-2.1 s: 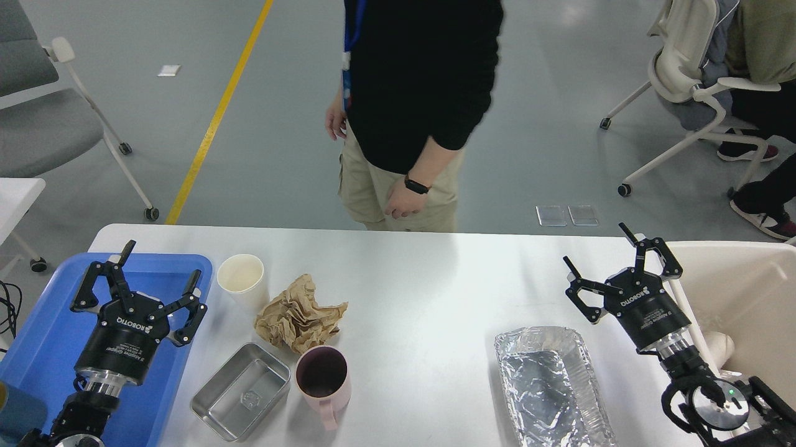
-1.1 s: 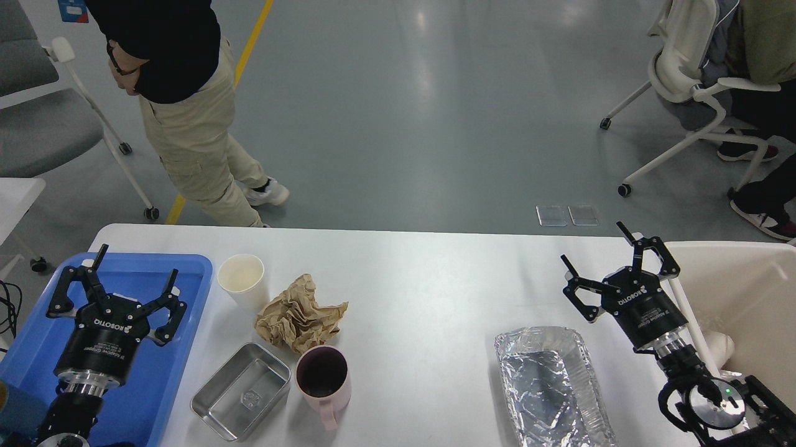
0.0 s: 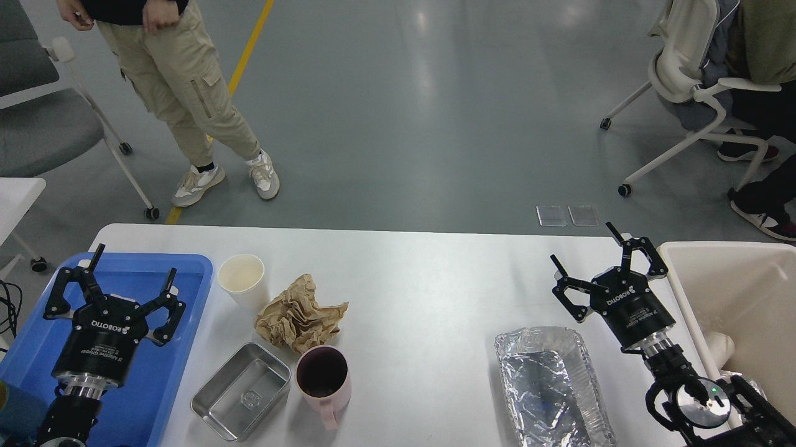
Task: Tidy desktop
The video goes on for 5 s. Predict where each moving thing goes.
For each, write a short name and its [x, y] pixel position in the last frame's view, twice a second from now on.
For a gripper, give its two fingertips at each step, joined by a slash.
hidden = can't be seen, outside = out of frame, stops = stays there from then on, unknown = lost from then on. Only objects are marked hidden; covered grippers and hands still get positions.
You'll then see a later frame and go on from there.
robot's left gripper: [112, 245]/[175, 267] [121, 244]/[177, 276] [44, 251]/[61, 306] [13, 234]/outside outside outside outside [98, 224]/[51, 220] [257, 277]/[223, 248] [330, 357]/[315, 312] [323, 363]/[313, 328]
robot's right gripper: [601, 219]/[551, 249] [601, 221]/[552, 251] [599, 221]/[550, 251] [599, 225]/[550, 254] [600, 229]/[551, 259] [594, 229]/[545, 258] [584, 224]/[535, 253] [575, 223]/[526, 252] stops

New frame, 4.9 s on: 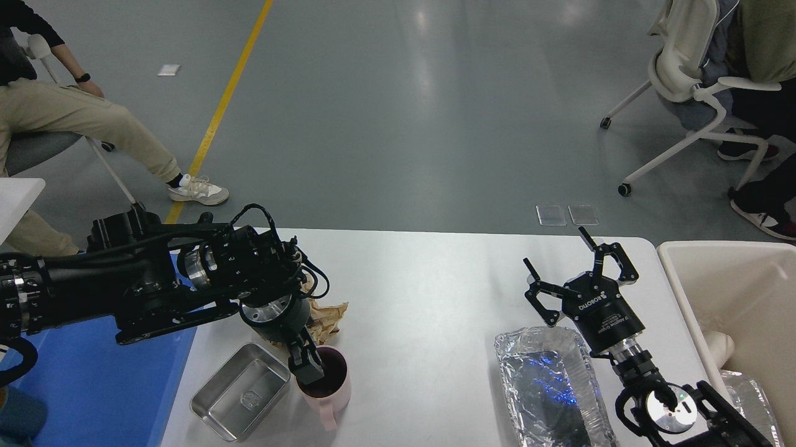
pink mug: [323, 384] [323, 384] [322, 383] [319, 383] [342, 364] [360, 321] [264, 269] [100, 293] [36, 370] [32, 396] [65, 405]
robot's left gripper: [326, 364]/[315, 326] [317, 362]/[307, 331] [317, 358]/[314, 349] [319, 351]/[319, 351] [343, 334]/[343, 333] [363, 279]/[363, 277] [291, 225]/[290, 222] [87, 261]/[85, 259] outside [27, 357]/[25, 355] [69, 389]/[67, 386]

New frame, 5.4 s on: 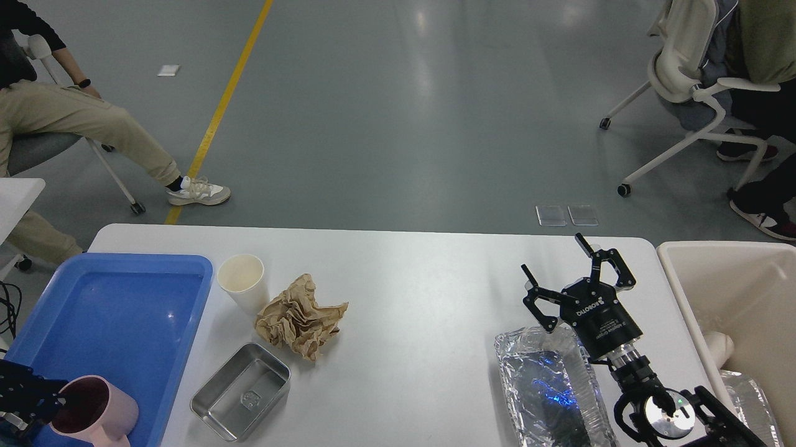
robot's left gripper: [80, 398]/[65, 381] [114, 331]/[77, 313] [137, 232]/[101, 252] [130, 272]/[103, 308] [109, 273]/[95, 317] [122, 258]/[103, 297] [153, 286]/[111, 291] [241, 342]/[209, 312] [273, 410]/[249, 370] [288, 416]/[263, 379] [290, 417]/[268, 385]

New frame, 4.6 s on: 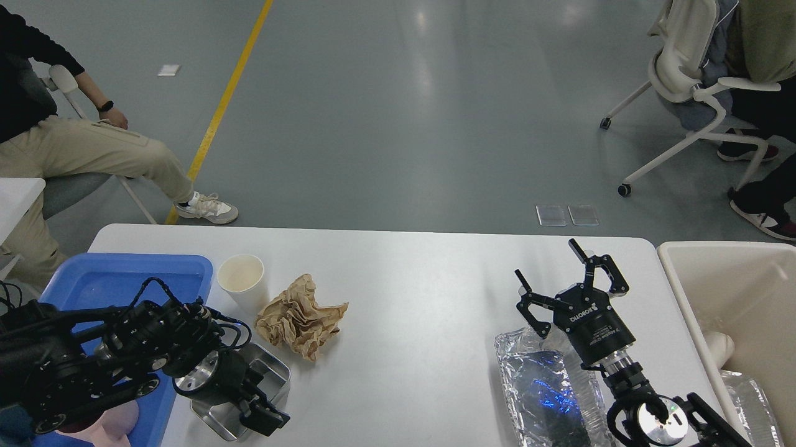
small steel tray: [241, 392] [241, 392] [241, 392] [250, 387] [265, 391] [254, 372] [238, 293] [195, 241] [95, 271] [39, 283] [22, 280]
robot's left gripper: [290, 416]/[265, 380] [289, 416]/[268, 386] [276, 403]/[273, 399] [277, 406]/[277, 406] [291, 410]/[291, 410] [280, 397]/[280, 397] [266, 310]/[266, 310] [214, 241]/[214, 241] [132, 289]/[132, 289] [62, 289]/[62, 289] [62, 275]/[62, 275]
robot's right gripper: [565, 235]/[516, 264] [566, 236]/[517, 264] [564, 236]/[515, 264] [563, 235]/[514, 263] [563, 233]/[514, 261] [558, 231]/[509, 260] [555, 228]/[507, 256] [553, 228]/[504, 256] [552, 229]/[504, 258] [539, 232]/[491, 263] [536, 233]/[489, 264]

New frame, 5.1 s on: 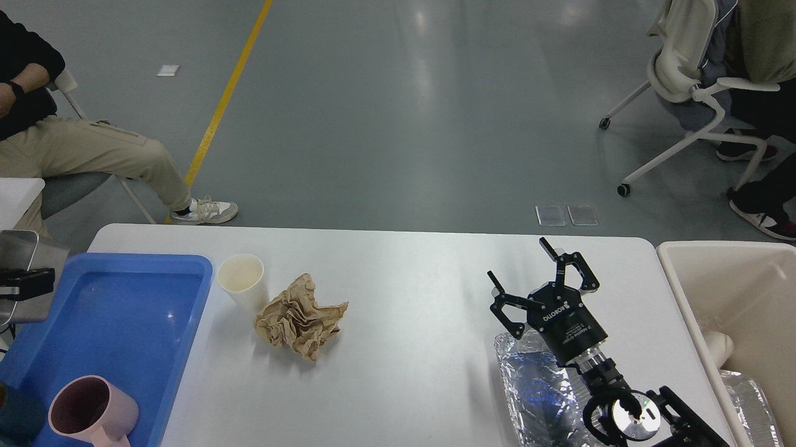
small steel tray: [21, 278] [27, 295] [65, 309] [96, 318] [102, 315] stops
robot's left gripper: [57, 270]/[57, 270] [69, 289]/[68, 289] [108, 306]/[107, 306] [134, 312]/[125, 311] [144, 298]/[103, 298] [125, 198]/[89, 210] [114, 110]/[99, 137] [109, 96]/[122, 131] [119, 129]/[150, 163] [124, 161]/[168, 194] [146, 194]/[198, 220]
robot's right gripper: [535, 234]/[488, 265] [527, 238]/[482, 270] [527, 239]/[481, 271] [526, 239]/[480, 271] [526, 240]/[480, 272] [524, 239]/[478, 270] [522, 243]/[478, 276] [527, 247]/[483, 280] [531, 251]/[487, 284] [537, 252]/[493, 285] [548, 254]/[504, 286]

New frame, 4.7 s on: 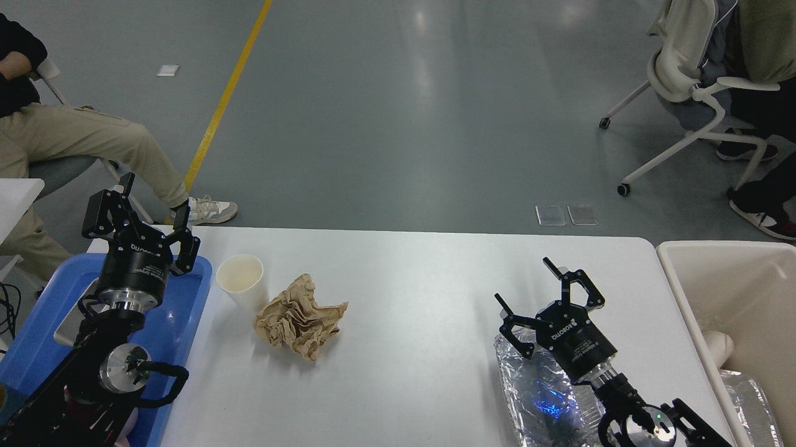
robot's left gripper: [134, 174]/[184, 204] [157, 202]/[209, 227] [177, 205]/[227, 231] [211, 207]/[260, 233] [212, 207]/[260, 234] [223, 209]/[269, 237] [228, 205]/[272, 233] [228, 206]/[272, 235] [222, 204]/[267, 233] [211, 202]/[255, 231] [208, 199]/[252, 229]
robot's right gripper: [538, 254]/[494, 287] [564, 249]/[519, 281] [593, 233]/[558, 277] [701, 259]/[680, 311] [776, 328]/[781, 385] outside outside outside [769, 318]/[770, 370] [670, 398]/outside [613, 429]/outside

